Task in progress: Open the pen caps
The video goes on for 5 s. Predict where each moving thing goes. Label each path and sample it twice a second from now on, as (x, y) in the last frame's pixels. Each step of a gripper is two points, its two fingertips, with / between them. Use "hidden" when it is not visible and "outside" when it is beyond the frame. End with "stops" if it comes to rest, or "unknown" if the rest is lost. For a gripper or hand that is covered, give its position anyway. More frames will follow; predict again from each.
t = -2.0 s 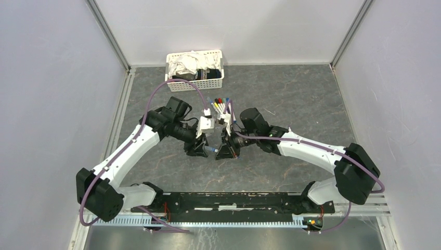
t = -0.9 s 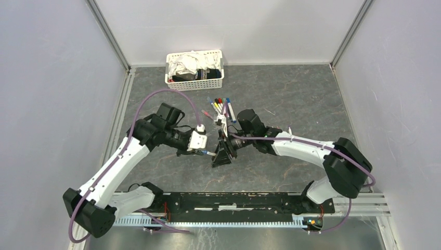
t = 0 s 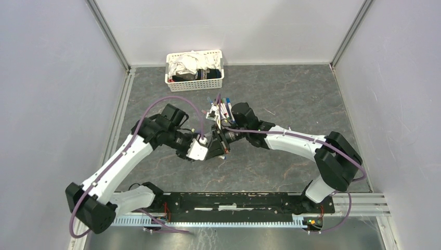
robot's left gripper: (205, 147)/(200, 158) (206, 150)/(203, 156) (203, 152)/(202, 156) (203, 152)/(202, 155) (202, 152)/(201, 154) (152, 125)/(152, 126) (200, 152)/(196, 159) (203, 153)/(199, 161) (199, 143)/(196, 154) (211, 140)/(204, 158) (208, 148)/(207, 151)
robot's right gripper: (205, 157)/(205, 157) (206, 159)/(206, 158) (206, 160)/(206, 159) (203, 159)/(203, 157) (201, 158)/(202, 158) (235, 169)/(235, 169) (216, 158)/(216, 158) (205, 154)/(205, 154) (215, 160)/(215, 160) (209, 154)/(209, 154) (207, 154)/(207, 154)

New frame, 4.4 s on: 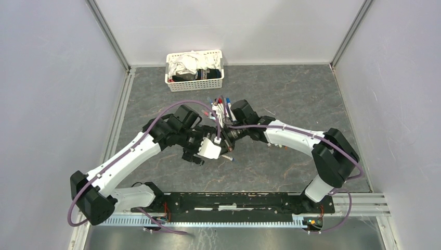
white pen with blue cap: (219, 155) (215, 152) (215, 153) (225, 163) (227, 166) (221, 161) (216, 157) (215, 156) (213, 153) (215, 153) (218, 153)
robot's left gripper: (209, 138)/(202, 158) (209, 147)/(206, 153) (207, 148)/(206, 150) (164, 127)/(164, 128) (199, 148)/(192, 160) (208, 151)/(205, 158) (208, 155)/(205, 162) (205, 155)/(205, 156) (202, 150)/(201, 151) (207, 146)/(203, 161) (209, 148)/(206, 160)
robot's right gripper: (211, 157)/(211, 157) (207, 154)/(208, 154) (207, 154)/(207, 154) (218, 156)/(218, 156) (222, 169)/(222, 169) (207, 160)/(207, 159) (210, 160)/(210, 159) (208, 162)/(210, 158) (205, 160)/(205, 160) (210, 159)/(210, 158) (215, 162)/(215, 161)

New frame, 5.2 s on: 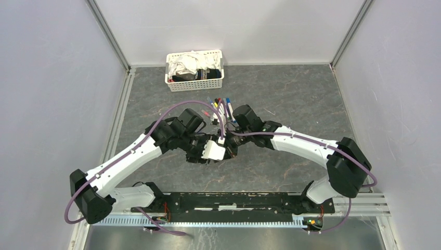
white pen with blue cap: (219, 153) (218, 154) (216, 154) (215, 156) (214, 157) (221, 162) (231, 169) (229, 166) (223, 155) (221, 155) (216, 157)
robot's left gripper: (210, 148)/(206, 162) (209, 150)/(207, 156) (205, 150)/(204, 153) (205, 152)/(204, 155) (206, 152)/(205, 155) (206, 150)/(205, 153) (175, 133)/(175, 133) (203, 147)/(198, 161) (204, 151)/(202, 158) (205, 153)/(204, 156) (203, 151)/(202, 154)
robot's right gripper: (214, 160)/(214, 159) (213, 160)/(214, 159) (211, 160)/(211, 160) (206, 161)/(206, 160) (206, 161)/(206, 161) (206, 158)/(206, 158) (231, 176)/(231, 175) (218, 164)/(219, 163) (217, 160)/(217, 159) (213, 162)/(216, 157) (206, 161)/(207, 160)

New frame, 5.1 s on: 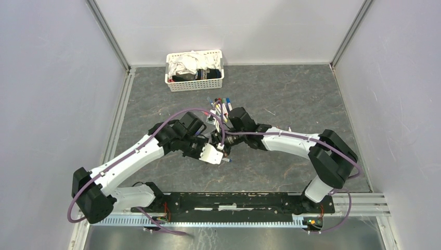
white pen with blue cap: (215, 157) (216, 156) (215, 156) (215, 156) (218, 156) (236, 158) (224, 158) (218, 157) stops
robot's left gripper: (203, 151)/(202, 154) (209, 148)/(205, 158) (208, 152)/(207, 155) (207, 153)/(206, 156) (204, 153)/(203, 155) (163, 124)/(163, 124) (210, 147)/(203, 159) (210, 151)/(208, 154) (208, 151)/(207, 154) (204, 150)/(201, 157) (206, 150)/(204, 157)
robot's right gripper: (207, 161)/(207, 160) (206, 160)/(207, 160) (206, 160)/(206, 160) (208, 159)/(208, 159) (204, 158)/(204, 158) (232, 167)/(232, 167) (220, 168)/(220, 167) (210, 159)/(210, 158) stops

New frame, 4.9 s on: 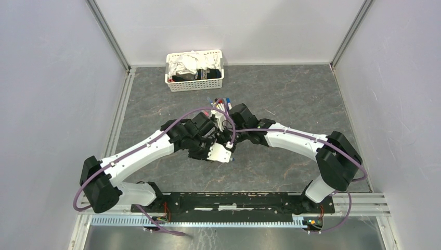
white pen with blue cap: (218, 156) (218, 156) (217, 155) (217, 155) (223, 158) (242, 170) (233, 165) (225, 156) (223, 156) (219, 156) (217, 153)
robot's left gripper: (206, 150)/(204, 157) (210, 147)/(208, 155) (208, 149)/(207, 155) (208, 150)/(207, 153) (206, 147)/(205, 150) (157, 124)/(157, 124) (197, 140)/(194, 150) (211, 146)/(209, 154) (210, 153)/(209, 155) (207, 149)/(206, 151) (211, 148)/(208, 156)
robot's right gripper: (212, 158)/(212, 158) (210, 156)/(210, 156) (209, 157)/(209, 156) (210, 157)/(210, 157) (207, 153)/(208, 153) (240, 181)/(240, 181) (228, 169)/(228, 169) (216, 157)/(216, 157) (215, 159)/(217, 155) (214, 159)/(214, 157) (212, 155)/(212, 155)

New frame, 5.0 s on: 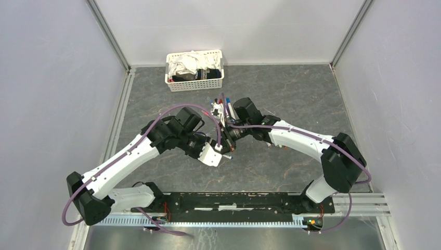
white pen with blue cap: (217, 153) (219, 155) (219, 155) (218, 156) (217, 157) (217, 153) (217, 152) (234, 169) (249, 171) (256, 145) (265, 137)
robot's left gripper: (212, 148)/(208, 156) (211, 149)/(210, 152) (212, 149)/(208, 156) (211, 150)/(210, 151) (209, 150)/(209, 152) (209, 149)/(209, 150) (208, 146)/(208, 148) (201, 137)/(200, 139) (177, 132)/(177, 134) (197, 132)/(197, 133) (205, 134)/(205, 136)
robot's right gripper: (212, 155)/(212, 155) (214, 157)/(214, 157) (214, 157)/(214, 157) (213, 157)/(214, 155) (210, 156)/(211, 153) (209, 155)/(209, 154) (207, 154)/(207, 154) (205, 149)/(205, 148) (236, 181)/(237, 181) (251, 136)/(252, 136) (259, 127)/(260, 127)

